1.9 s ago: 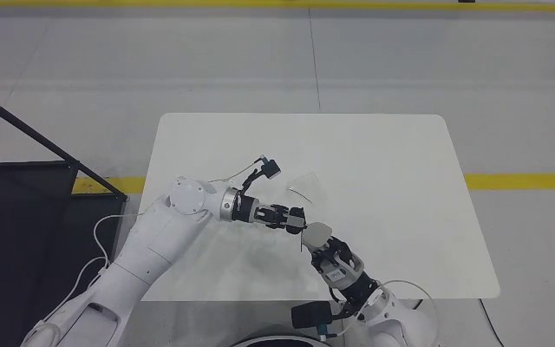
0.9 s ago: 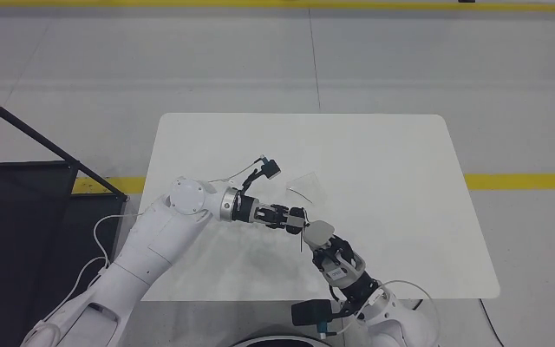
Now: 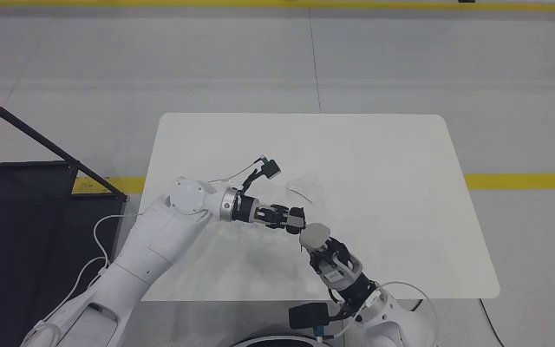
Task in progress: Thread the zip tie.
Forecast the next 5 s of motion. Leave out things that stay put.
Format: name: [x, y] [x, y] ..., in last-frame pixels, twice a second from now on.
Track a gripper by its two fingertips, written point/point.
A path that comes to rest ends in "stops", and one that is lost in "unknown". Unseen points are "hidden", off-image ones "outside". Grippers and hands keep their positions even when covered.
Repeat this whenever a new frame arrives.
robot's left gripper: [307, 222]/[307, 222] [307, 222]/[307, 222] [307, 222]/[307, 222] [309, 225]/[309, 226] [309, 228]/[309, 228] stops
robot's right gripper: [301, 228]/[301, 228] [302, 226]/[302, 226] [299, 226]/[299, 226] [297, 224]/[298, 224] [305, 219]/[305, 219] [308, 216]/[308, 215] [310, 212]/[310, 212] [308, 210]/[308, 210] [309, 209]/[310, 208] [310, 207]/[310, 207] [305, 213]/[305, 213]

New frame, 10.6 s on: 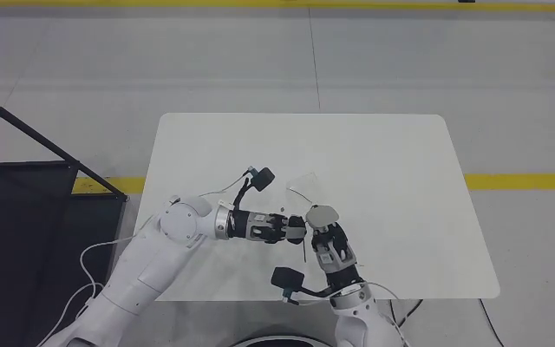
robot's right gripper: [313, 205]/[313, 205] [312, 210]/[312, 210] [311, 209]/[311, 209] [307, 208]/[308, 208] [314, 210]/[314, 210] [310, 209]/[310, 209] [307, 210]/[307, 210] [307, 212]/[307, 212] [304, 215]/[304, 215] [307, 214]/[309, 214] [309, 213]/[313, 212]

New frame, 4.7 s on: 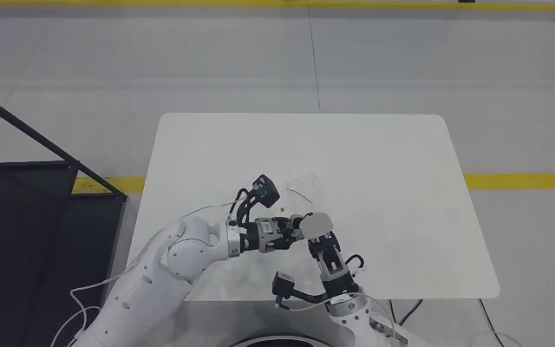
black zip tie: [306, 226] [308, 224] [308, 223] [301, 222] [294, 221] stops
robot's left gripper: [311, 227]/[311, 227] [308, 222]/[308, 223] [306, 218]/[306, 218] [292, 210]/[292, 210] [290, 206]/[290, 206] [291, 203]/[291, 204] [292, 202]/[292, 203] [294, 205]/[294, 206] [295, 209]/[295, 209] stops
robot's right gripper: [307, 214]/[311, 213] [311, 211]/[317, 211] [315, 210]/[326, 211] [324, 225]/[359, 236] [311, 236]/[346, 246] [300, 233]/[311, 240] [293, 229]/[296, 230] [292, 224]/[293, 224] stops

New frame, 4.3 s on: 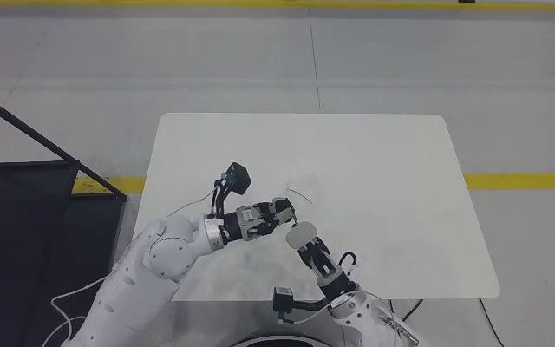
black zip tie: [296, 220] [296, 220] [296, 220] [297, 220] [298, 219] [299, 219] [299, 218] [298, 218] [294, 210] [290, 202] [284, 194]
robot's left gripper: [295, 208]/[295, 208] [295, 209]/[296, 210] [294, 207]/[294, 207] [291, 204]/[292, 204] [291, 199]/[291, 199] [295, 203]/[296, 203] [295, 203]/[296, 203] [295, 203]/[296, 203] [289, 195]/[290, 195] [287, 192]/[287, 192] [282, 184]/[282, 184]
robot's right gripper: [293, 224]/[293, 224] [294, 225]/[294, 225] [296, 226]/[296, 226] [297, 230]/[297, 230] [296, 228]/[296, 228] [298, 226]/[298, 226] [296, 221]/[296, 221] [293, 220]/[293, 219] [315, 227]/[340, 225] [313, 234]/[359, 219] [295, 245]/[336, 198]

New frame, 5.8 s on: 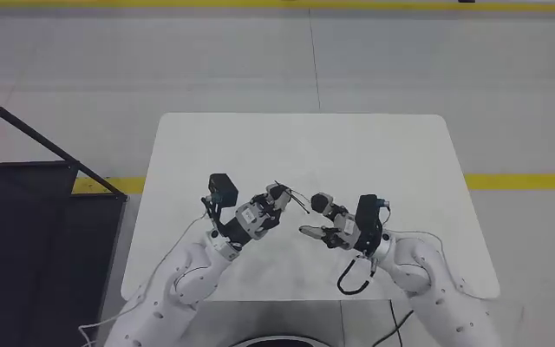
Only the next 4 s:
black zip tie: [292, 197] [295, 195] [297, 196] [301, 197] [305, 198] [308, 199] [311, 199] [319, 199] [312, 202]
robot's left gripper: [290, 187]/[290, 187] [294, 187]/[294, 187] [296, 187]/[296, 187] [295, 187]/[296, 188] [263, 176]/[296, 207] [250, 185]/[285, 212] [256, 182]/[275, 193] [270, 194]/[280, 194] [285, 183]/[285, 175]
robot's right gripper: [301, 233]/[315, 195] [299, 218]/[307, 196] [299, 208]/[301, 202] [301, 206]/[302, 205] [310, 205]/[310, 205] [315, 205]/[315, 205] [317, 209]/[317, 208] [324, 208]/[324, 208] [319, 216]/[319, 216]

